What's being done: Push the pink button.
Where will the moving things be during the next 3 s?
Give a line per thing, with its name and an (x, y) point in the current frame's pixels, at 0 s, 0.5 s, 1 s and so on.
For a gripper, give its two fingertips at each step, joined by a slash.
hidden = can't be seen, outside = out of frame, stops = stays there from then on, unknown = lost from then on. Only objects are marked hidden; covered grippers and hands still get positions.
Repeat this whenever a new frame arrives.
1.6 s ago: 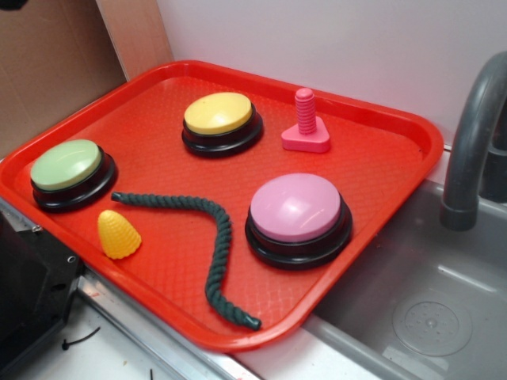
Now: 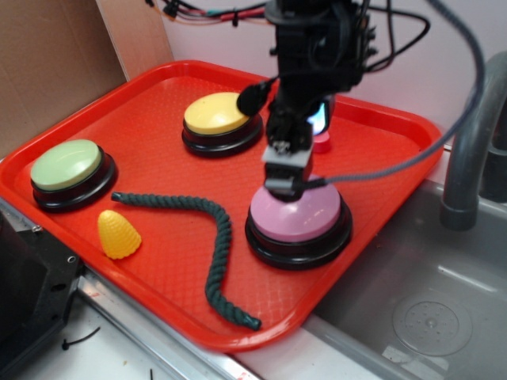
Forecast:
robot's right gripper: (328, 142)/(308, 194) (307, 188)/(289, 239) (319, 183)/(299, 235) (324, 178)/(303, 230) (318, 160)/(295, 213) (317, 149)/(294, 201) (317, 138)/(293, 190)

